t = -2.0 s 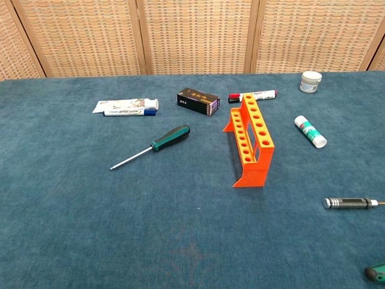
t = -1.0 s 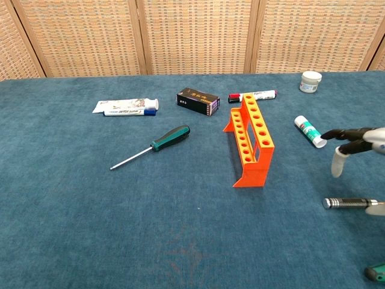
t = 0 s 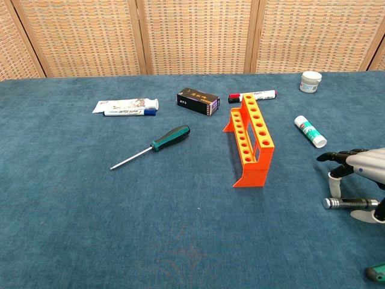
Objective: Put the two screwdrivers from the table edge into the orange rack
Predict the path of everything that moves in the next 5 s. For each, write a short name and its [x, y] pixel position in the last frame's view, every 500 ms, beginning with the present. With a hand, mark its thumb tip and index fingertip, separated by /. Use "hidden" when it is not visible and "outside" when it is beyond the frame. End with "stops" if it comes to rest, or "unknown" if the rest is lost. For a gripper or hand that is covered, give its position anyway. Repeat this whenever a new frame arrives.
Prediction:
black and silver screwdriver: [355, 204] [354, 202] [343, 164] [316, 89] [287, 48] [281, 56] [281, 67] [285, 73] [282, 82] [277, 106] [275, 118]
right robot hand: [352, 214]/[337, 198] [346, 210]/[335, 199] [337, 168]/[328, 157] [316, 83]/[308, 71] [292, 34]/[283, 24] [285, 43]/[277, 33] [285, 55]/[277, 45] [288, 61]/[279, 52] [285, 72]/[277, 63] [280, 98]/[272, 87] [278, 113]/[270, 101]

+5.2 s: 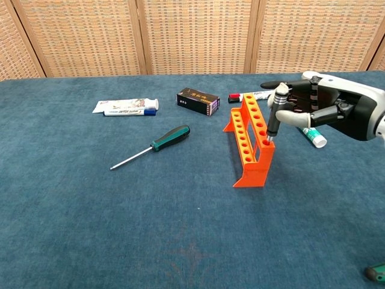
black and silver screwdriver: [274, 120] [273, 124] [271, 125] [269, 126] [271, 127] stops
right robot hand: [277, 115]/[269, 104] [275, 119]/[267, 108] [272, 121]/[265, 110] [271, 124]/[260, 112] [273, 117]/[257, 92] [307, 128]/[280, 73] outside [384, 268]/[359, 233] [384, 281]/[371, 246] [384, 288]/[378, 257] [384, 288]/[381, 261]

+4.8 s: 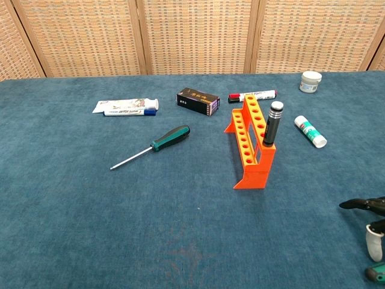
green and black screwdriver: [377, 273] [378, 273] [375, 243] [372, 130] [337, 50] [282, 26] [262, 31] [262, 45] [259, 54] [260, 64] [262, 82]
right robot hand: [384, 288]/[378, 260] [384, 288]/[384, 262] [384, 256]/[382, 235] [375, 142]/[374, 117] [333, 52]/[338, 27] [277, 19]/[286, 7] [257, 25]/[268, 14] [257, 43]/[268, 31] [253, 53]/[265, 40] [255, 65]/[266, 50] [257, 85]/[267, 67]

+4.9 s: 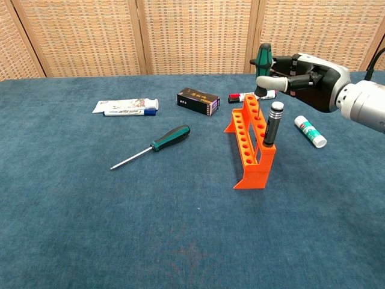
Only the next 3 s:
green and black screwdriver: [262, 79] [260, 93] [260, 96] [259, 100] stops
right robot hand: [257, 81]/[268, 64] [256, 98]/[265, 78] [256, 101]/[265, 82] [257, 100]/[251, 89] [260, 94]/[247, 80] [285, 73]/[268, 49] [363, 107]/[335, 43]

